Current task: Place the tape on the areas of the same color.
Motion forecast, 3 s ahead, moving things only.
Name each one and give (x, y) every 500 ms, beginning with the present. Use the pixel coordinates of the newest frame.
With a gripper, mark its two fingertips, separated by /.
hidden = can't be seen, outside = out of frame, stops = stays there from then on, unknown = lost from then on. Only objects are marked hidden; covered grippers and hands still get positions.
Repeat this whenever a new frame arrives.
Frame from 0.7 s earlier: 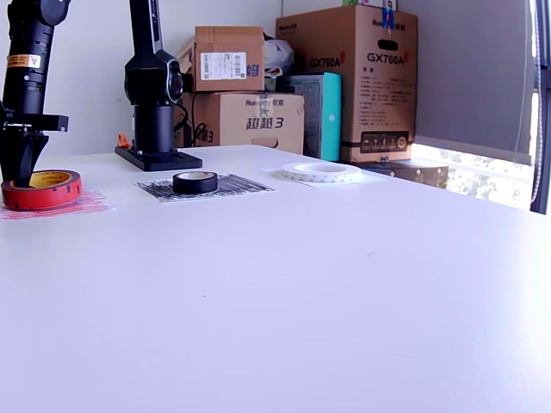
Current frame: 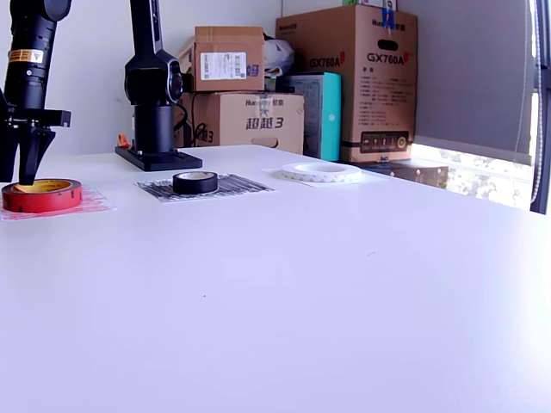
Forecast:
black robot gripper: (3, 182)/(26, 185) (0, 79)/(4, 85) outside outside outside outside outside

